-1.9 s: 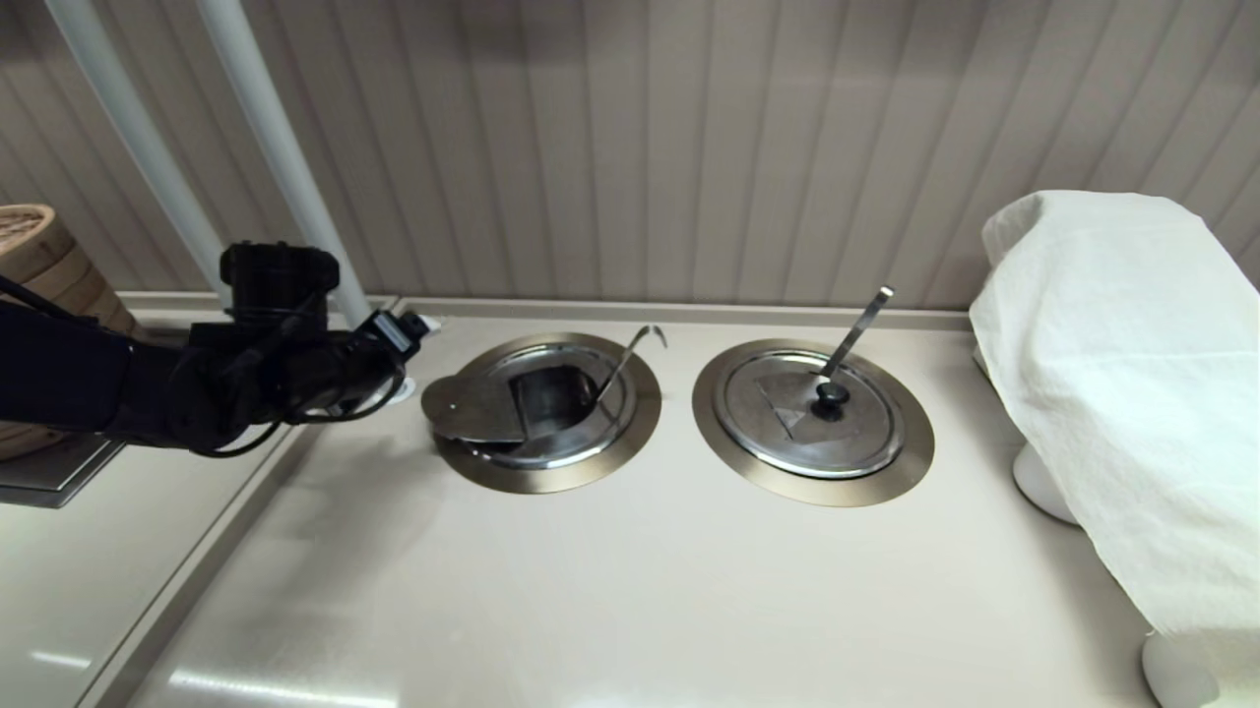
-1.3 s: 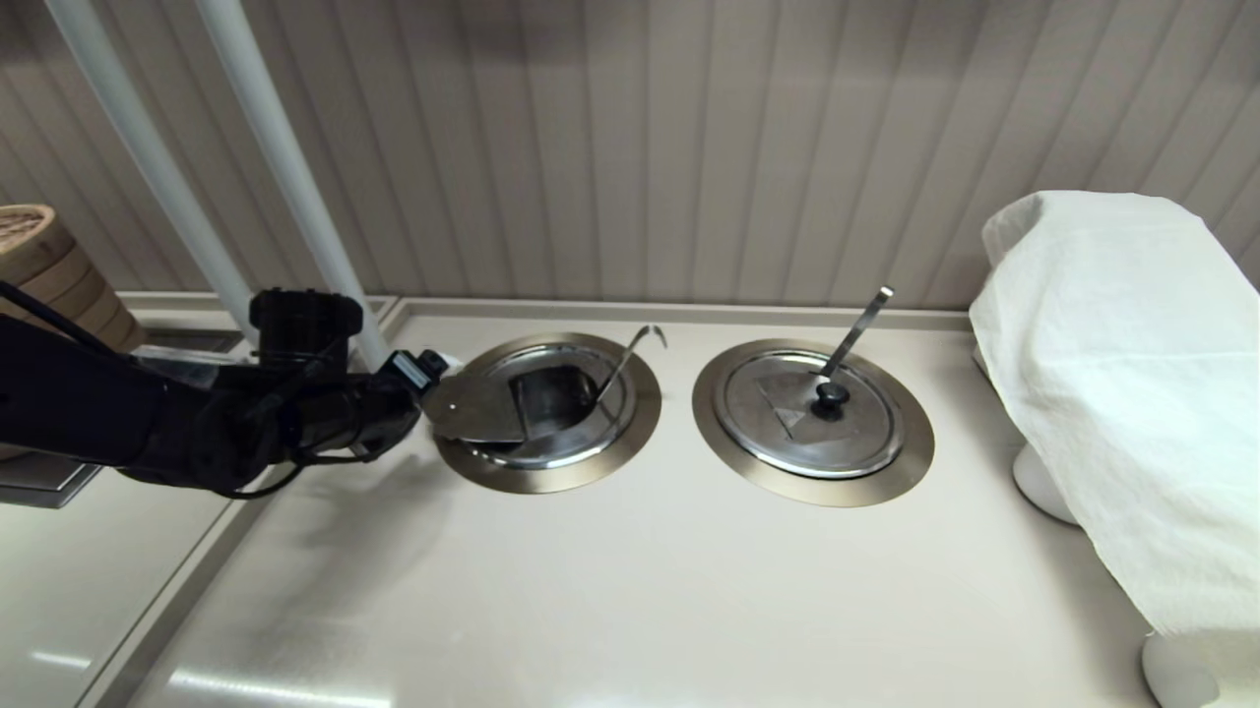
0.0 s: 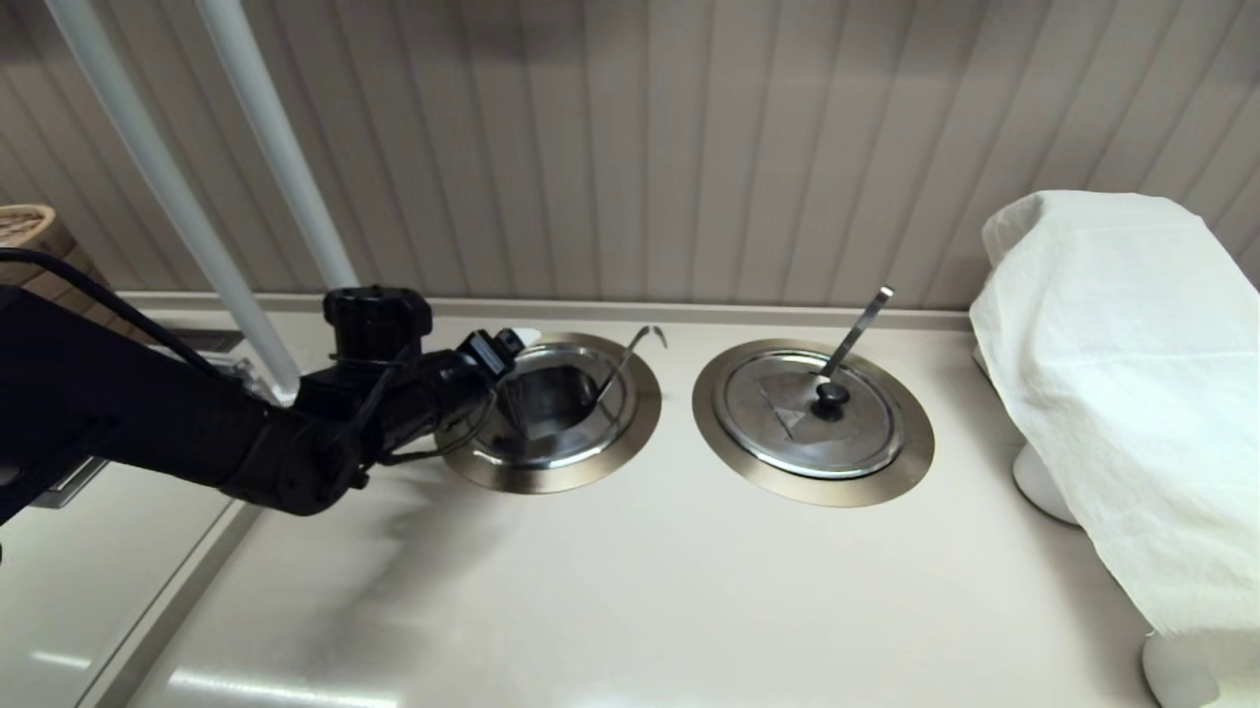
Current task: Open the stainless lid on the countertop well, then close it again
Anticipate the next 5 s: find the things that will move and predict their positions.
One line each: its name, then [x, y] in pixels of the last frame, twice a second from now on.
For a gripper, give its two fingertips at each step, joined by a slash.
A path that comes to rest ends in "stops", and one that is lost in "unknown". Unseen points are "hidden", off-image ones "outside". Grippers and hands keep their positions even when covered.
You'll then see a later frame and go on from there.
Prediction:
hinged stainless lid with black knob: [496, 399] [522, 390] [532, 394] [541, 399] stops
steel ladle with hooked handle: [622, 364] [622, 364] [622, 364] [622, 364] [621, 359] [616, 338] [612, 334] [609, 332] [601, 325] stops
robot's left gripper: [486, 384]/[541, 332] [540, 387]/[604, 346] [536, 372]/[607, 343] [558, 348]/[630, 369] [560, 363]/[621, 389] [565, 319]/[624, 341] [568, 331]/[624, 353] [552, 327]/[609, 346] [544, 320]/[602, 338] [546, 329]/[603, 346] [555, 333]/[611, 350]

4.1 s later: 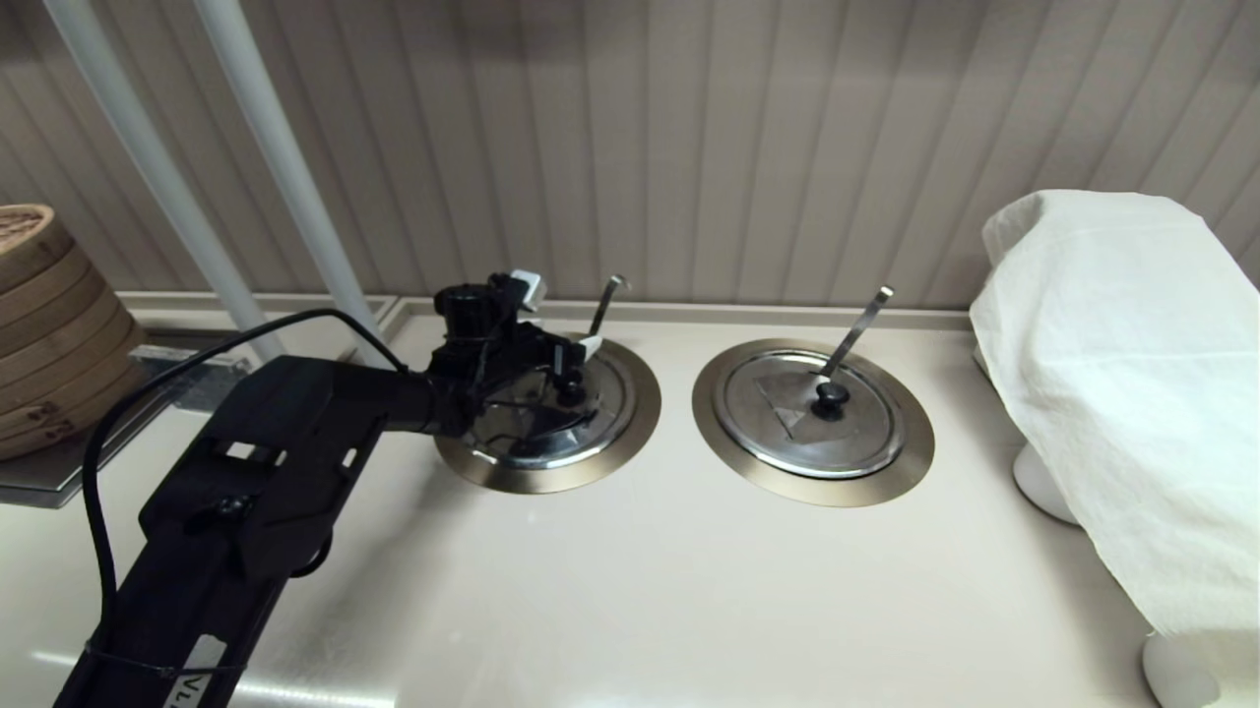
robot's left gripper: [544, 320]/[601, 337] [549, 330]/[606, 348] [563, 335]/[620, 351] [576, 338]/[633, 350] [585, 347]/[641, 360] [593, 352]/[649, 366] [598, 358]/[655, 373] [604, 363]/[661, 379] [608, 370]/[664, 386] [611, 376]/[668, 393] [612, 381]/[668, 401]

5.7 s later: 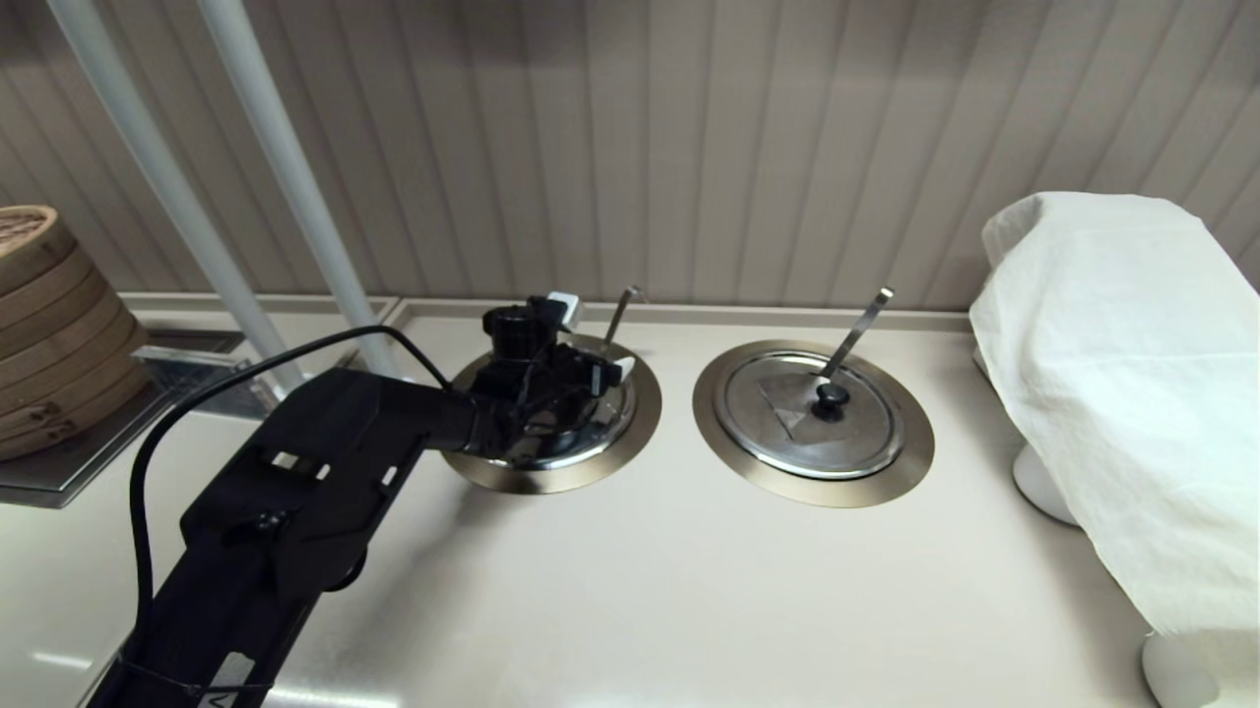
robot's left gripper: [577, 347]/[638, 362] [570, 340]/[632, 353] [581, 338]/[643, 353] [585, 329]/[644, 345] [562, 331]/[621, 346] [550, 326]/[608, 340] [542, 324]/[601, 337] [524, 348]/[586, 357] [455, 353]/[493, 361] [181, 371]/[187, 373] outside

